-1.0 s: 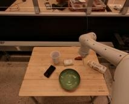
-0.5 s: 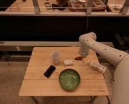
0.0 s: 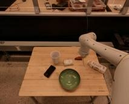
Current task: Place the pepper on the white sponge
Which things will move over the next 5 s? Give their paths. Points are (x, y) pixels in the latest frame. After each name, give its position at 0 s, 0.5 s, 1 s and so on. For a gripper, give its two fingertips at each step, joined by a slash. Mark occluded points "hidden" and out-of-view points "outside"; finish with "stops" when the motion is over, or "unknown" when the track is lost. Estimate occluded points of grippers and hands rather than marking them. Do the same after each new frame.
red pepper: (79, 58) (79, 58) (79, 58) (79, 58) (79, 58) (79, 58) (78, 60) (77, 59) (74, 57) (70, 58) (67, 59)
robot's right gripper: (84, 65)/(77, 55) (84, 65)/(77, 55) (84, 65)/(77, 55) (83, 63)/(77, 53) (83, 63)/(79, 53) (82, 63)/(78, 55) (80, 61)/(78, 58) (78, 59)/(77, 59) (75, 55)/(75, 55) (71, 57)/(70, 56) (68, 59)/(67, 58)

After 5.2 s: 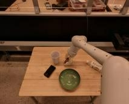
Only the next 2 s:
red pepper: (67, 60) (66, 62) (66, 63) (66, 65) (67, 66)
robot's right gripper: (67, 59)/(66, 59) (66, 61)/(65, 60) (68, 64)/(63, 59) (69, 66)/(62, 58) (69, 65)/(62, 58)

